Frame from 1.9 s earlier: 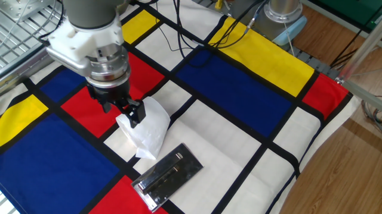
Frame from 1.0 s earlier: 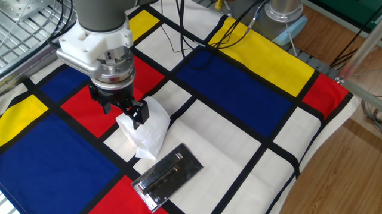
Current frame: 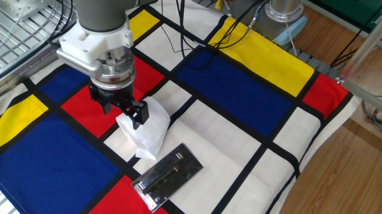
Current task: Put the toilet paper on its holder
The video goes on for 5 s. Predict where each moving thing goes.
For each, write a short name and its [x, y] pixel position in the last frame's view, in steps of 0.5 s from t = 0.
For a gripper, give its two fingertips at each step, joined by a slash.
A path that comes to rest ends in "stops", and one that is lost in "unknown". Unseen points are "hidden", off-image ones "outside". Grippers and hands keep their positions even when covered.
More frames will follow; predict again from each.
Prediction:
black two-finger gripper: [107, 114]/[135, 128] [107, 113]/[134, 129] [107, 113]/[133, 130] [109, 111]/[133, 129] [114, 108]/[137, 126] [117, 106]/[141, 123] [121, 106]/[145, 123] [126, 106]/[148, 124] [131, 106]/[152, 125] stops

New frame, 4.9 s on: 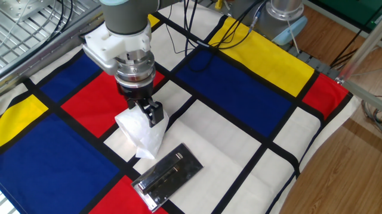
white toilet paper roll: [142, 122] [142, 122] [143, 122] [143, 122] [143, 122] [142, 122] [140, 119] [138, 117] [137, 116] [137, 114] [136, 112]
black two-finger gripper: [131, 108]/[151, 127] [127, 106]/[149, 124] [125, 105]/[148, 122] [129, 108]/[152, 126] [132, 111]/[154, 129] [130, 111]/[153, 129] [126, 106]/[150, 122] [123, 102]/[147, 117] [121, 100]/[147, 114] [122, 98]/[145, 109] [125, 96]/[143, 103]

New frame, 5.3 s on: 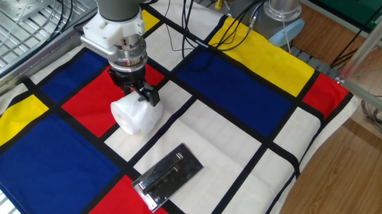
white toilet paper roll: [137, 111] [144, 112] [147, 114] stops
black two-finger gripper: [127, 95]/[140, 100] [131, 95]/[137, 98] [130, 96]/[139, 100] [125, 96]/[144, 103] [122, 95]/[144, 103] [120, 95]/[142, 103] [118, 95]/[141, 102] [119, 98]/[139, 104] [120, 100]/[139, 105] [117, 97]/[138, 104] [116, 96]/[142, 106]

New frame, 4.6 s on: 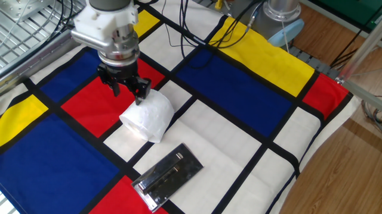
black two-finger gripper: [116, 96]/[138, 104] [115, 96]/[143, 107] [115, 97]/[146, 110] [114, 101]/[146, 114] [113, 101]/[145, 115] [114, 102]/[144, 117] [117, 103]/[147, 118] [120, 105]/[150, 119] [123, 102]/[153, 115] [127, 97]/[156, 110] [130, 92]/[158, 106]

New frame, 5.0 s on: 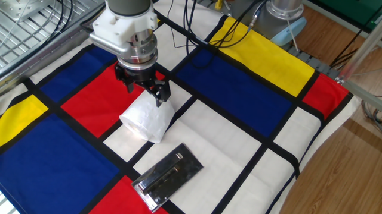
black two-finger gripper: [130, 92]/[158, 106] [132, 93]/[160, 108] [133, 93]/[161, 108] [134, 93]/[162, 108] [133, 93]/[161, 109] [132, 96]/[159, 112] [131, 101]/[158, 116] [129, 103]/[156, 118] [129, 105]/[156, 121] [130, 108]/[157, 123] [132, 109]/[158, 124]

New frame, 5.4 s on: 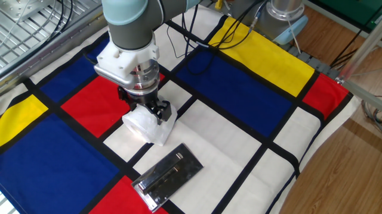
white toilet paper roll: [150, 118] [150, 118] [153, 115] [157, 111] [157, 110] [155, 110] [155, 110] [162, 111] [171, 113] [179, 116] [183, 118]
black two-finger gripper: [133, 110]/[159, 124] [135, 109]/[157, 122] [139, 106]/[158, 119] [142, 102]/[162, 116] [141, 101]/[162, 114] [140, 100]/[161, 115] [140, 100]/[160, 115] [147, 102]/[167, 117] [156, 104]/[176, 119] [163, 106]/[183, 120] [167, 108]/[187, 122]

